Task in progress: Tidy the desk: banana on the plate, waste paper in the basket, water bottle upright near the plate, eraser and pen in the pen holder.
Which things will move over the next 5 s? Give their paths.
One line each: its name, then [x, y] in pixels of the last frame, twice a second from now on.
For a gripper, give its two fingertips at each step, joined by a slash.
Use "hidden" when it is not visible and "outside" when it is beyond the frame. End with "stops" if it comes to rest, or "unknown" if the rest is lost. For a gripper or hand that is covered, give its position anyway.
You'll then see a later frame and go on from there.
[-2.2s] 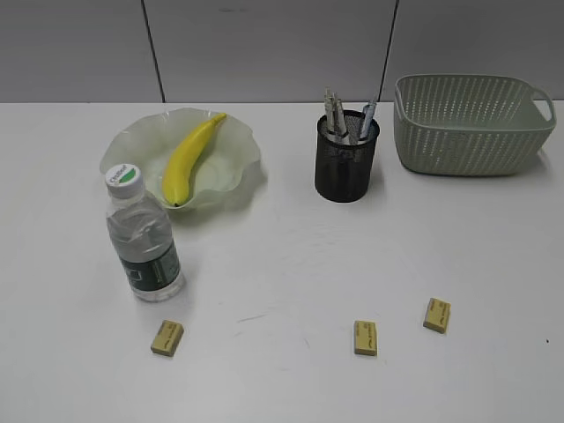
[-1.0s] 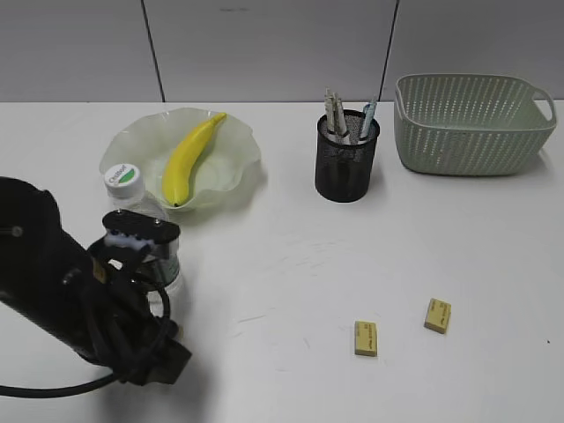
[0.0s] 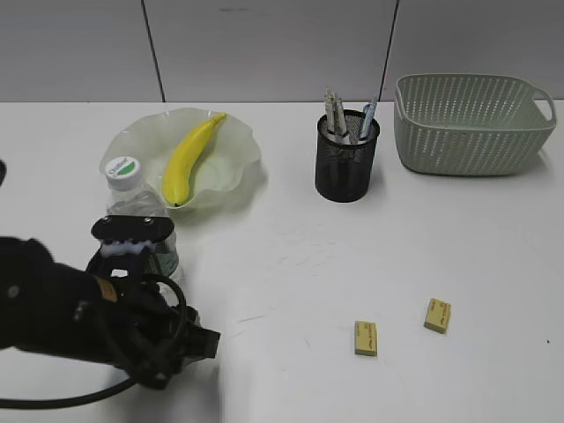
robot's left gripper: [177, 341]/[205, 346] [162, 314]/[196, 320] [180, 313]/[218, 318] [199, 312]/[215, 314] [201, 331]/[229, 348] [201, 340]/[222, 357] [203, 340]/[216, 351] [320, 117]/[338, 122] [364, 87]/[379, 91] [327, 101]/[363, 112] [229, 82]/[264, 100]

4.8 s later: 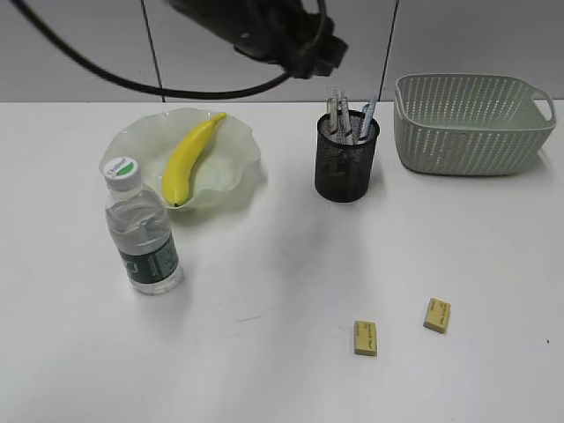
yellow eraser: [437, 315] [437, 315] [437, 315] [437, 315] [430, 296] [403, 216] [375, 135] [360, 90] hidden hidden hidden
robot's left gripper: [293, 57]/[327, 69] outside/[2, 235] outside outside outside outside outside outside outside outside [30, 87]/[48, 91]
robot's right gripper: outside outside outside outside [460, 290]/[516, 289] [415, 308]/[447, 311] [390, 140]/[407, 140] [343, 86]/[368, 84] [446, 93]/[489, 79] outside outside

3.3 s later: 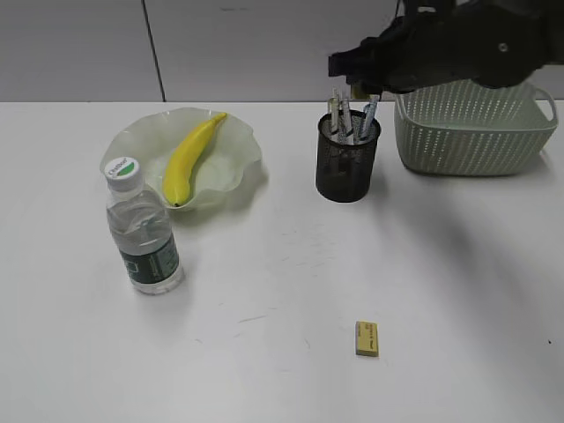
yellow eraser: [367, 338] [365, 338] [363, 337] [361, 336] [359, 336] [357, 335] [356, 334] stops
robot's left gripper: outside outside outside outside [308, 165]/[322, 175] [375, 307]/[418, 350] [350, 316]/[395, 355] [355, 327]/[375, 346] [365, 160]/[365, 160] [374, 226]/[402, 260] [327, 309]/[341, 354]
robot's right gripper: [354, 74]/[370, 74] [363, 73]/[405, 65] outside outside stops

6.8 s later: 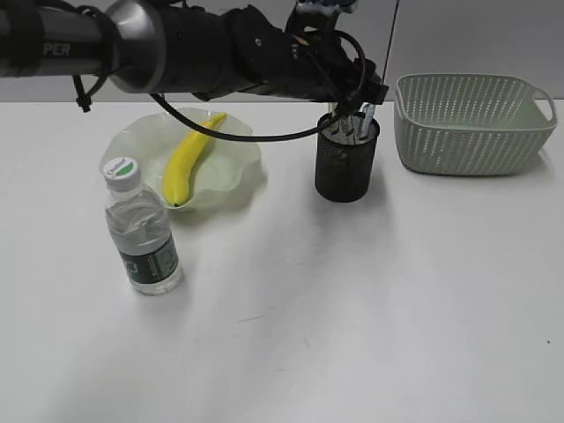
robot's left gripper: [344, 76]/[375, 87] [327, 48]/[351, 57] [72, 103]/[95, 120] outside stops

